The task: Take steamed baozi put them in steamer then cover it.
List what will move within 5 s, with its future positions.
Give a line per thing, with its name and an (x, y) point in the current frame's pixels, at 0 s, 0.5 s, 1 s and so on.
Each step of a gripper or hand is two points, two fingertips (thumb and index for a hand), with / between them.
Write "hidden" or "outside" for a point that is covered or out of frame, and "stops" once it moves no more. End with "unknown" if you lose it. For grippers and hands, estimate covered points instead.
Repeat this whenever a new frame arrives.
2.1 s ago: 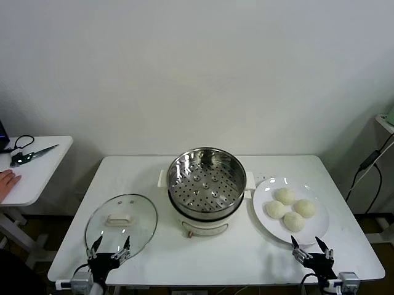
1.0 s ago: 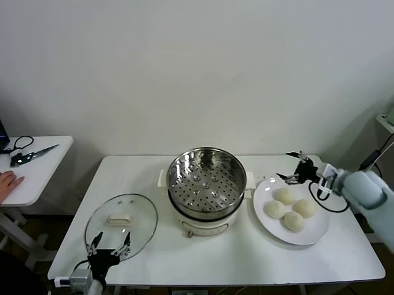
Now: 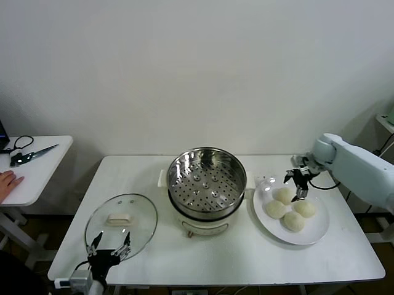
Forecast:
white baozi: (285, 196) (284, 195) (279, 177) (254, 161) (218, 154) (213, 160) (208, 165) (204, 169) stops
right gripper: (291, 202)/(284, 183) (288, 203)/(282, 186) (281, 185)/(275, 170) (259, 165)/(248, 155) (228, 152)/(210, 148) (224, 157)/(205, 153) (220, 162)/(199, 158) (229, 170)/(209, 163) (255, 182)/(241, 169) (282, 194)/(273, 174) (283, 211)/(277, 190)

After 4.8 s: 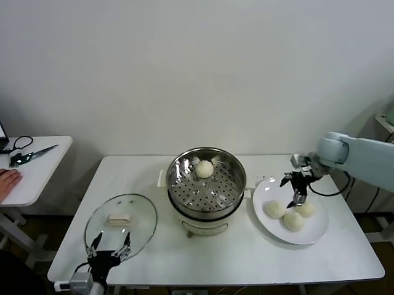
white baozi: (275, 209) (275, 209) (275, 209) (269, 181) (263, 154) (239, 158) (211, 170) (189, 180) (187, 182) stops
right gripper: (287, 207)/(280, 186) (278, 216)/(273, 195) (276, 219)/(272, 200) (270, 191)/(266, 173) (263, 163)/(260, 146) (240, 167)/(236, 150) (212, 179)/(209, 162) (190, 189)/(186, 172) (188, 193)/(183, 172) (231, 168)/(224, 147) (288, 195)/(281, 173)

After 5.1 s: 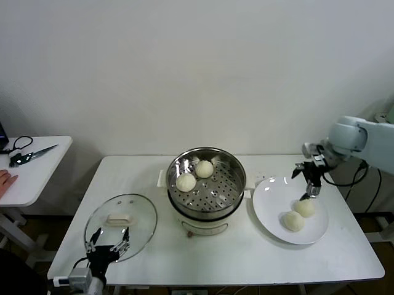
white baozi: (294, 221) (294, 221) (294, 221) (291, 202) (280, 184) (242, 171) (216, 186) (208, 200) (206, 202) stops
right gripper: (300, 200)/(292, 178) (302, 224)/(295, 202) (299, 231)/(293, 210) (296, 212)/(288, 193) (286, 192)/(275, 176) (252, 173)/(233, 165) (228, 185)/(205, 181) (221, 199)/(197, 195) (230, 191)/(202, 184) (260, 182)/(235, 169) (300, 199)/(284, 181)

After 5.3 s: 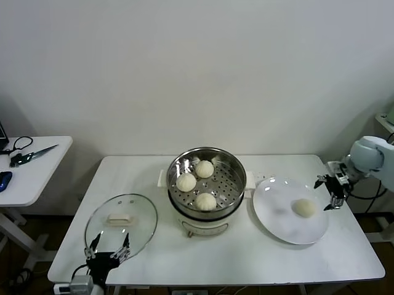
white baozi: (305, 208) (305, 208) (303, 206) (293, 183) (261, 159) (232, 159) (229, 170) (226, 182) stops
left gripper: (100, 233)/(128, 233) (98, 236)/(126, 235) (98, 236)/(126, 235) (99, 234)/(127, 233) (100, 231)/(128, 231) (100, 231)/(128, 230) (100, 231)/(128, 230) (99, 231)/(127, 230) (96, 230)/(125, 229) (91, 222)/(120, 222) (83, 214)/(111, 217)
right gripper: (324, 210)/(314, 188) (315, 216)/(307, 196) (309, 214)/(303, 196) (295, 192)/(291, 174) (263, 168)/(258, 149) (235, 168)/(229, 149) (232, 179)/(226, 160) (230, 189)/(223, 170) (227, 175)/(216, 155) (230, 136)/(235, 119) (250, 144)/(268, 131)

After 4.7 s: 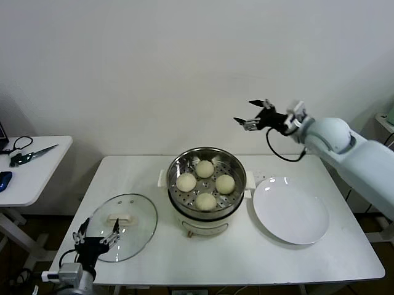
glass lid with white handle: (121, 227) (121, 227) (121, 227) (121, 227) (121, 227) (121, 227) (122, 226) (119, 215) (117, 204) (119, 192) (143, 179)
left gripper: (89, 217)/(118, 218) (79, 212)/(107, 217) (69, 207)/(95, 216) (93, 216)/(106, 226) (103, 212)/(111, 223) (109, 211)/(115, 220) (115, 210)/(118, 217) (112, 198)/(114, 205) (109, 187)/(110, 193) (111, 175)/(112, 181) (136, 160)/(136, 166)
right gripper: (233, 118)/(249, 101) (262, 161)/(281, 150) (290, 204)/(314, 199) (287, 220)/(312, 217) (286, 228)/(313, 226) (286, 233)/(312, 231) (286, 237)/(312, 235) (284, 238)/(311, 236) stops

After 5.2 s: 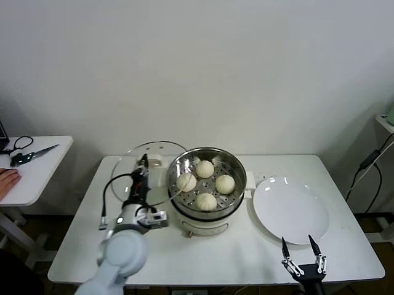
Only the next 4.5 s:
glass lid with white handle: (152, 174) (197, 170) (214, 176) (209, 179) stops
left gripper: (145, 154)/(146, 160) (191, 149)/(191, 155) (209, 156)/(210, 162) (207, 159)/(207, 165) (204, 159)/(205, 164) (204, 160)/(205, 166) (205, 160)/(205, 166) (206, 158)/(206, 168) (200, 155)/(205, 172) (191, 157)/(200, 174)
right gripper: (283, 237)/(309, 234) (291, 237)/(318, 235) (293, 238)/(320, 238) (295, 239)/(322, 238) (294, 240)/(321, 239) (293, 239)/(320, 239) (292, 238)/(319, 238) (288, 239)/(316, 238) (284, 238)/(311, 236) (285, 234)/(312, 232)
human hand: (5, 169)/(17, 170) (5, 170)/(17, 170) (3, 171)/(15, 172) (2, 173)/(14, 173) (2, 173)/(14, 173) (2, 166)/(12, 169) (2, 159)/(9, 163) outside outside outside

